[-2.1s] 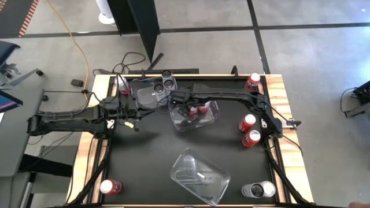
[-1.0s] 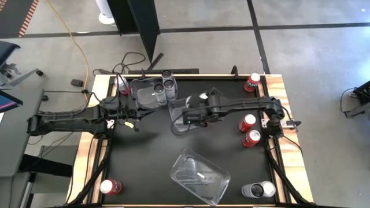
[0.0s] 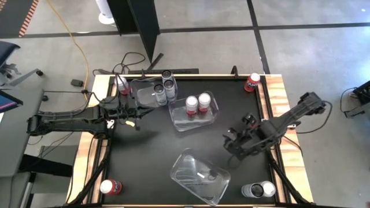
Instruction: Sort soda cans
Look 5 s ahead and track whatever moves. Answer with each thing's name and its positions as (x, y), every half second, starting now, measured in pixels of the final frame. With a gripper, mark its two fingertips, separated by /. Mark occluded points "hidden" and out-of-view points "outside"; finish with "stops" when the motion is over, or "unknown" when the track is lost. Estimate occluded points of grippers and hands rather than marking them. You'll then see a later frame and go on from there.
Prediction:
robot's left gripper: (154, 109)/(154, 109) (154, 107)/(154, 107) (154, 107)/(154, 107) (154, 107)/(154, 107) (154, 104)/(154, 104) (160, 103)/(160, 103) (150, 94)/(151, 95) (122, 66)/(131, 69) (119, 64)/(129, 66) (115, 68)/(126, 71) (116, 69)/(128, 71)
robot's right gripper: (222, 135)/(232, 122) (230, 106)/(245, 101) (239, 79)/(254, 82) (242, 76)/(256, 80) (245, 74)/(258, 78) (233, 71)/(248, 72) (217, 75)/(230, 69) (203, 76)/(215, 67) (200, 88)/(212, 77) (206, 101)/(217, 91) (207, 102)/(219, 92)

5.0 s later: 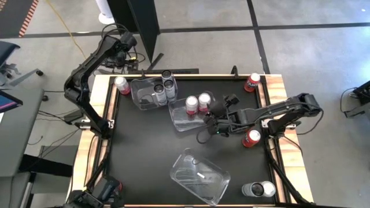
robot's left gripper: (116, 69)/(128, 71) (118, 81)/(130, 81) (118, 80)/(130, 78) (116, 80)/(127, 77) (116, 82)/(127, 78) (116, 83)/(127, 79) (116, 83)/(127, 79) (116, 84)/(127, 79) stops
robot's right gripper: (207, 102)/(219, 92) (210, 97)/(222, 87) (208, 96)/(219, 86) (203, 98)/(213, 86) (202, 98)/(212, 86) (200, 101)/(209, 88) (199, 103)/(207, 90) stops

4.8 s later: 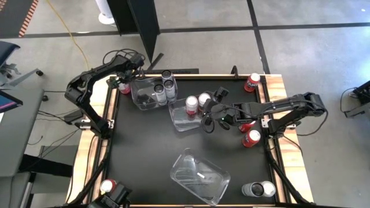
robot's left gripper: (118, 85)/(128, 81) (121, 86)/(131, 82) (122, 87)/(132, 83) (122, 86)/(132, 83) (124, 88)/(135, 84) (123, 87)/(134, 84) (123, 67)/(135, 65) (125, 56)/(135, 55) (126, 63)/(136, 63) (125, 60)/(126, 60) (121, 74)/(121, 74)

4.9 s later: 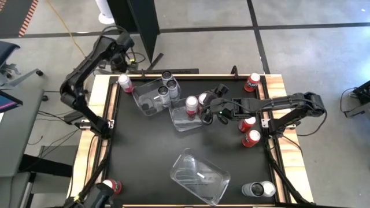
robot's left gripper: (122, 72)/(122, 72) (119, 75)/(124, 76) (120, 80)/(131, 80) (119, 78)/(130, 77) (119, 77)/(130, 75) (119, 79)/(131, 77) (120, 81)/(132, 80) (123, 83)/(135, 81) stops

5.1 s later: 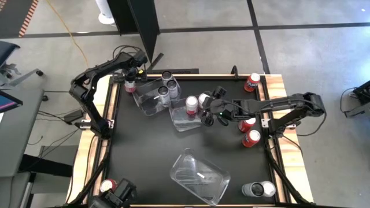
white and pink soda can: (130, 84) (129, 80) (140, 82) (150, 85) (161, 90) (177, 106) (181, 108) stops
robot's left gripper: (125, 83)/(135, 83) (125, 78)/(136, 78) (130, 79)/(140, 81) (139, 80)/(148, 85) (156, 87)/(162, 96) (173, 99)/(177, 110) (177, 99)/(181, 109) stops
robot's right gripper: (197, 105)/(204, 92) (197, 105)/(204, 92) (197, 105)/(203, 91) (198, 106)/(204, 93) (202, 110)/(207, 97) (215, 104)/(222, 90) (222, 107)/(229, 91) stops

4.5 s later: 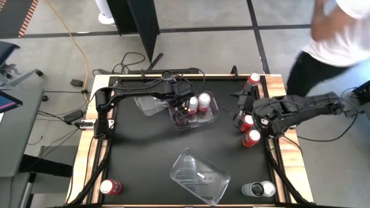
robot's left gripper: (179, 101)/(183, 110) (178, 101)/(183, 110) (178, 99)/(184, 111) (179, 97)/(185, 109) (173, 94)/(181, 107) (160, 113)/(167, 127) (163, 117)/(169, 131) (174, 123)/(175, 128) (184, 121)/(184, 121) (182, 102)/(182, 102) (179, 96)/(179, 96)
robot's right gripper: (222, 109)/(228, 94) (222, 109)/(228, 94) (222, 109)/(228, 94) (222, 109)/(228, 94) (222, 110)/(228, 94) (215, 118)/(218, 102) (223, 113)/(230, 100) (231, 115)/(235, 110) (239, 131)/(239, 130) (244, 110)/(244, 110) (250, 83)/(256, 82)

